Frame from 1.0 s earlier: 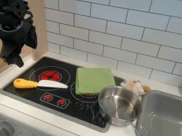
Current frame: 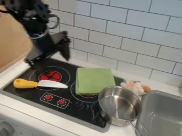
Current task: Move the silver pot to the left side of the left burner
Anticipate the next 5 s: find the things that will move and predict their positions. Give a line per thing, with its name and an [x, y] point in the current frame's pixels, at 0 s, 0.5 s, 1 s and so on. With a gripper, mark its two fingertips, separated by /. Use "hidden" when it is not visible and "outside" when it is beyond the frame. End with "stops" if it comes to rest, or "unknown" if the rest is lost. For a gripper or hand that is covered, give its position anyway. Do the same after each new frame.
silver pot: [121, 107] [121, 107] [121, 107] [121, 107] [121, 107] [122, 102] [125, 100] [108, 81] [91, 63] [69, 55] [52, 58]
white and orange plush toy: [135, 88] [135, 88] [135, 88] [135, 88] [135, 88] [136, 85] [136, 83] [137, 85] [137, 86] stops
black robot gripper: [43, 72]/[68, 60] [65, 83]/[91, 74] [87, 93]/[113, 89] [93, 102]/[118, 99] [88, 108]/[111, 106] [97, 107]/[106, 105] [101, 104]/[108, 102] [85, 88]/[91, 85] [68, 71]/[74, 68] [47, 64]/[53, 61] [32, 67]/[38, 63]

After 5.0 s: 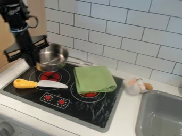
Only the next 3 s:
silver pot: [52, 58] [47, 63] [45, 65] stops
black robot gripper: [32, 67]/[38, 63] [28, 72]/[34, 68] [29, 74]/[34, 69] [25, 76]/[37, 69] [22, 74]/[40, 66] [22, 66]/[42, 56] [20, 58]/[41, 48]

